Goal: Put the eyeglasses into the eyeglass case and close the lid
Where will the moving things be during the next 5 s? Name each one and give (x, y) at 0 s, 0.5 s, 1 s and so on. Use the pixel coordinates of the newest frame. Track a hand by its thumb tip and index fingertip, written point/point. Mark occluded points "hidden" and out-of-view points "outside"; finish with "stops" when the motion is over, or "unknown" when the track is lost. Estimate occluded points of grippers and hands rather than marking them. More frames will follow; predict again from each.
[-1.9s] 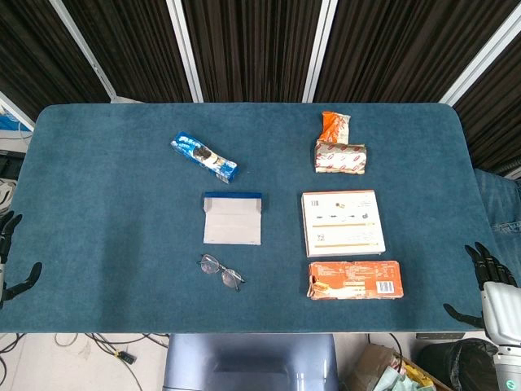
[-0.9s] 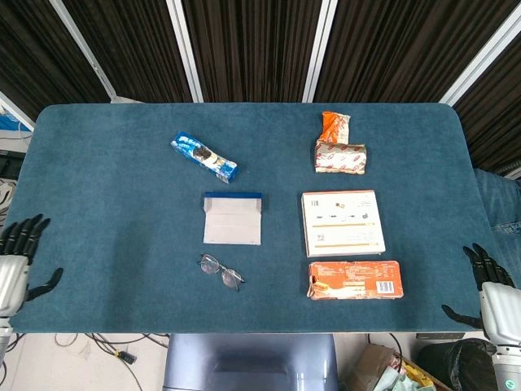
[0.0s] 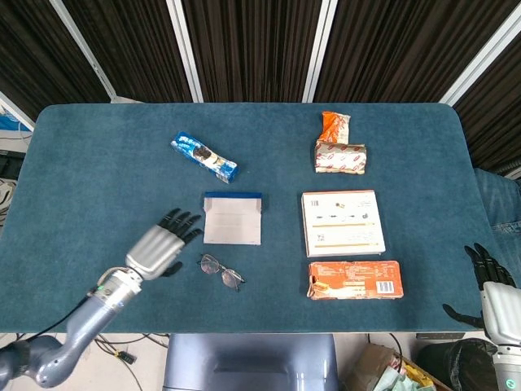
thin-framed eyeglasses: (221, 272) (221, 272) (221, 272) (221, 272) (221, 272) (221, 272) (221, 272) (220, 270) (220, 270) (218, 266) (220, 261)
left robot hand: (180, 264)/(201, 231) (212, 277)/(228, 254) (217, 275)/(230, 259) (218, 274)/(228, 261) (219, 273)/(227, 263) (219, 273)/(226, 264) (220, 272)/(225, 265) (218, 271)/(223, 266) (218, 270)/(223, 265) (216, 267)/(221, 261) (216, 263)/(221, 257)

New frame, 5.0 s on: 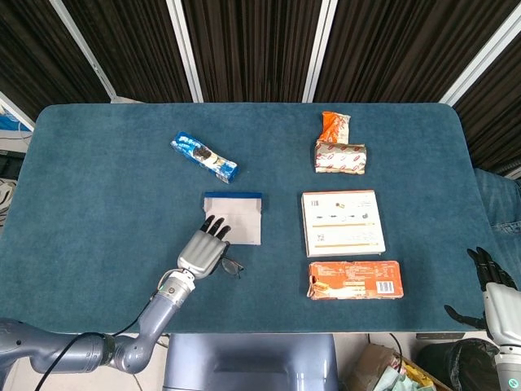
thin-framed eyeglasses: (220, 261) (223, 242) (223, 223) (224, 215) (228, 217) (230, 212) stops
left robot hand: (216, 263)/(221, 257) (218, 245)/(223, 238) (218, 225)/(221, 217) (218, 218)/(221, 210) (223, 219)/(226, 212) (225, 215)/(227, 208) (226, 213)/(228, 206) (227, 213)/(230, 205) (228, 213)/(230, 203) (230, 213)/(234, 193) (226, 210)/(230, 183)

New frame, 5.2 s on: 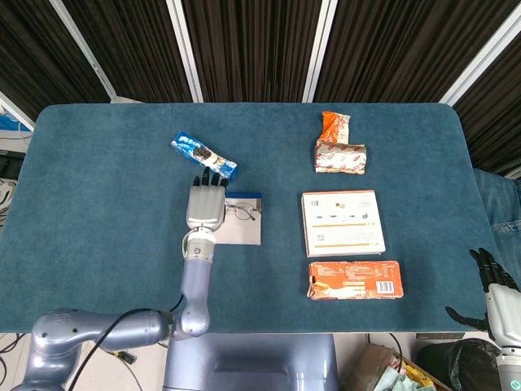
left robot hand: (221, 209)/(225, 180) (221, 225)/(228, 194) (219, 236)/(227, 204) (221, 238)/(230, 206) (222, 237)/(229, 207) (223, 237)/(231, 207) (225, 236)/(233, 206) (225, 232)/(231, 202) (225, 229)/(231, 201) (230, 235)/(236, 209) (215, 250)/(225, 209)

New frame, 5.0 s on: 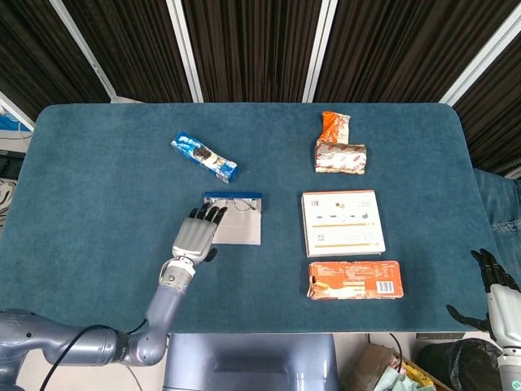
blue folding eyeglass case: (233, 218) (233, 218) (233, 218) (233, 218) (233, 218) (233, 218) (233, 216) (234, 213) (235, 208) (235, 203) (235, 202)
left robot hand: (215, 250)/(225, 209) (220, 251)/(232, 207) (222, 250)/(237, 209) (223, 248)/(238, 210) (225, 246)/(238, 210) (226, 244)/(237, 210) (226, 242)/(235, 211) (227, 237)/(236, 209) (228, 230)/(235, 204) (229, 221)/(235, 197) (229, 218)/(235, 195)

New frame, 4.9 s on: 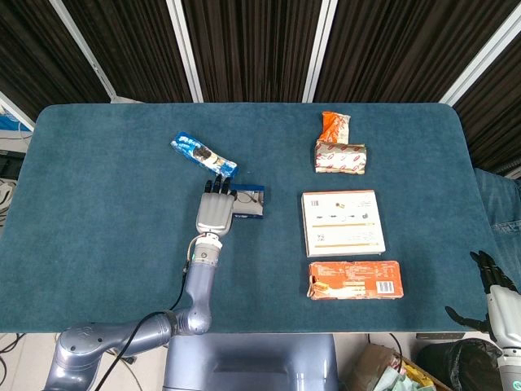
thin-framed eyeglasses: (234, 196) (234, 196) (234, 196) (234, 196) (228, 203) (219, 217) (219, 222) (224, 222) hidden hidden hidden
blue folding eyeglass case: (235, 201) (235, 203) (235, 202) (234, 203) (229, 209) (219, 219) (219, 222) (224, 221) (222, 217) (221, 213) (220, 211)
left robot hand: (229, 217)/(235, 193) (229, 221)/(233, 202) (228, 219)/(232, 203) (226, 220)/(230, 204) (216, 225)/(219, 209) (202, 233)/(205, 218) (208, 232)/(211, 217) (214, 228)/(216, 210) (213, 217)/(214, 201) (212, 211)/(213, 194) (208, 207)/(210, 190)

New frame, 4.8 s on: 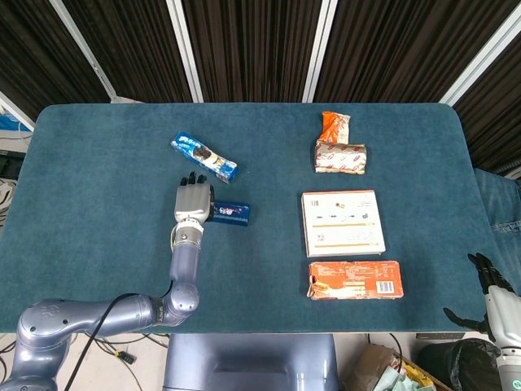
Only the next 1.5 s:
left robot hand: (212, 208)/(212, 191) (204, 206)/(208, 187) (203, 200)/(208, 168) (177, 218)/(184, 174)

